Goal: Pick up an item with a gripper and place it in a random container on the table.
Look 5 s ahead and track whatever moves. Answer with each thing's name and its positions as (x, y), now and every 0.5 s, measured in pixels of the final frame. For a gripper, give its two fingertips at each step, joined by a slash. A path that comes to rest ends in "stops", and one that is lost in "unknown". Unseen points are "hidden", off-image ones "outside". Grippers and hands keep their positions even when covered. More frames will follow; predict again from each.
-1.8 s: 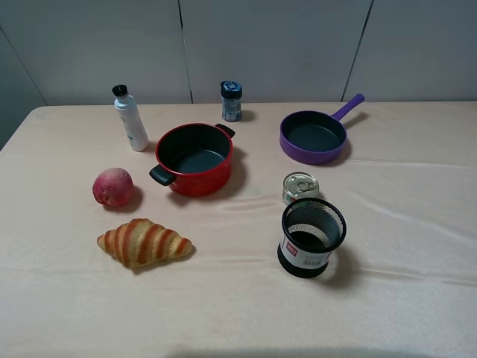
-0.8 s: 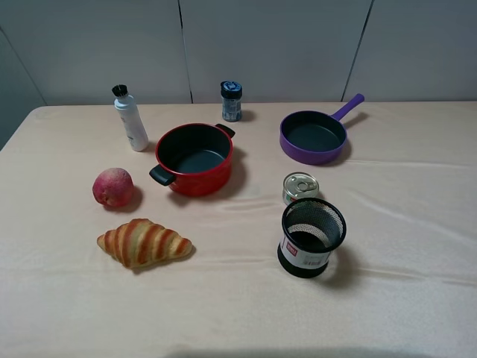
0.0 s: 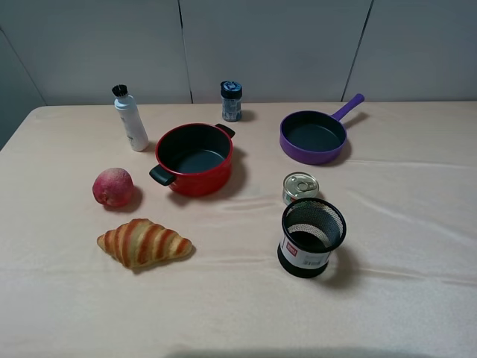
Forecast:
black robot gripper: outside outside outside (0, 39)/(2, 57) (6, 7)/(55, 24) (87, 7)/(142, 22) (143, 19)/(197, 34) (169, 42)/(217, 57) (187, 60)/(230, 73) (200, 73)/(239, 87) (211, 87)/(247, 100)

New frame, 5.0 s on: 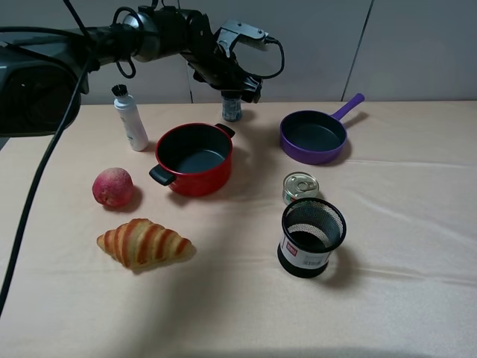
small blue bottle with dark cap: (231, 101) (231, 101) (232, 102) (233, 103) (234, 104) (234, 104) (236, 98) (240, 79) (249, 64) (279, 66) (313, 93)
black robot gripper: (212, 88)/(247, 101) (215, 97)/(247, 111) (219, 102)/(246, 115) (223, 102)/(243, 112) (227, 102)/(241, 110) (227, 102)/(241, 110) (228, 94)/(245, 103) (231, 73)/(251, 83) (240, 56)/(263, 68) (269, 57)/(294, 72) (303, 81)/(330, 100)

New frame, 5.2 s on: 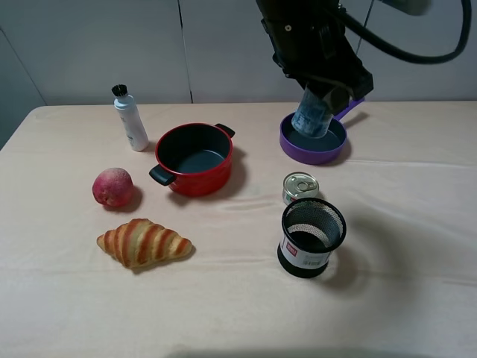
small blue bottle with dark cap: (318, 107) (319, 143) (328, 178) (321, 198) (314, 215) (314, 214) (315, 213) (315, 216) (313, 231) stops
black robot gripper: (308, 94)/(335, 113) (310, 131)/(335, 151) (318, 166)/(344, 186) (312, 187)/(335, 207) (306, 207)/(326, 225) (306, 206)/(327, 225) (307, 205)/(328, 224) (306, 204)/(330, 225) (297, 201)/(336, 234) (292, 199)/(340, 237) (292, 199)/(341, 237)

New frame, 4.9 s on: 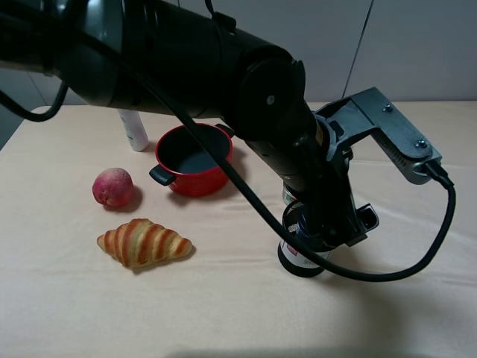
black robot gripper: (291, 199)/(341, 237) (293, 197)/(342, 236) (293, 197)/(342, 236) (287, 173)/(342, 221) (265, 127)/(322, 168) (188, 127)/(248, 152) (105, 137)/(161, 162) (23, 151)/(76, 177) outside outside outside

